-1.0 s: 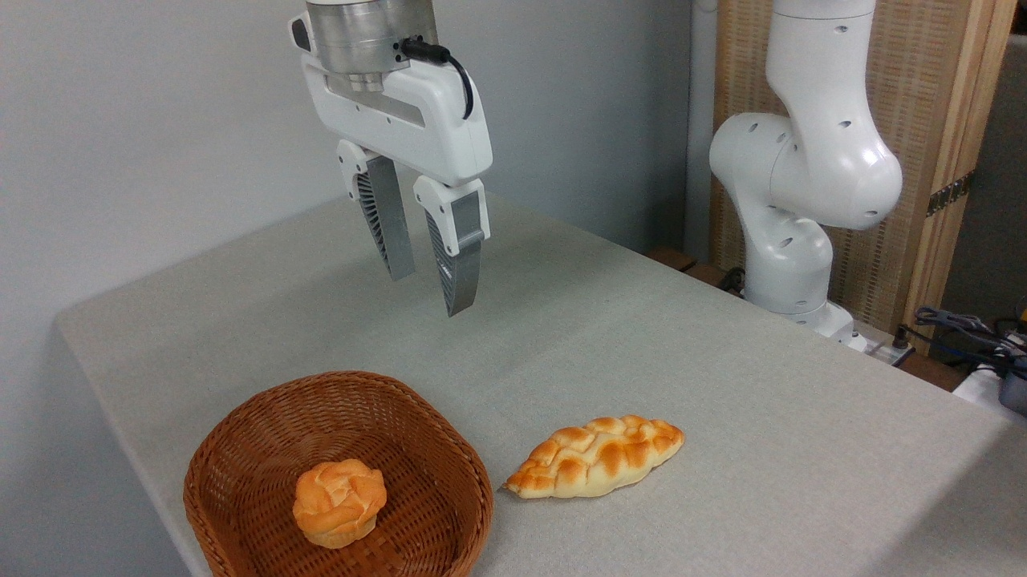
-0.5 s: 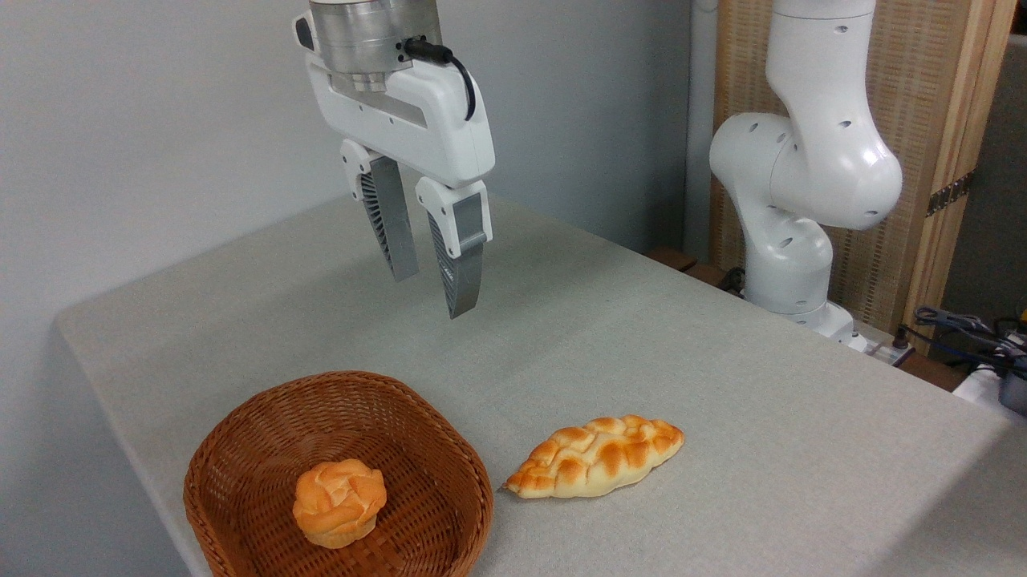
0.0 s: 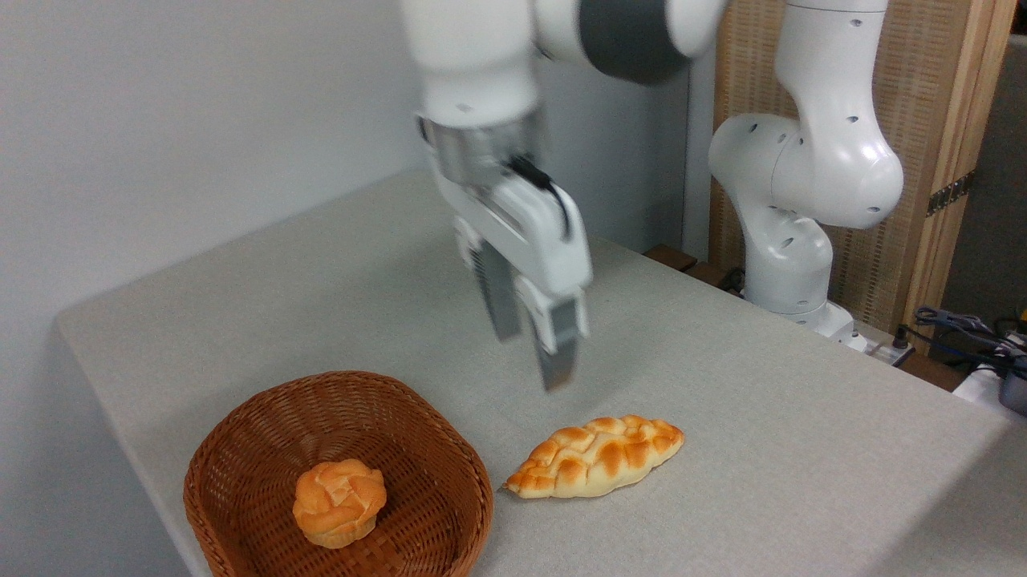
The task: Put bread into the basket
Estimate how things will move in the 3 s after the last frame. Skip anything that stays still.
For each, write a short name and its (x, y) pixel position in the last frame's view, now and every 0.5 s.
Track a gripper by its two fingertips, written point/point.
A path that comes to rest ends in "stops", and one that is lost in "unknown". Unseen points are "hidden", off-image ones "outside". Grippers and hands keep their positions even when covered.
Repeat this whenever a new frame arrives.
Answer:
long braided bread loaf: (595, 457) (593, 450) (592, 444) (564, 425) (491, 367) (348, 434) (316, 450)
robot gripper: (509, 337)/(557, 386) (581, 421)/(630, 472) (587, 438)/(625, 478) (562, 418)/(587, 445) (489, 357)/(505, 375) (345, 418)/(361, 436) (298, 431)/(348, 465)

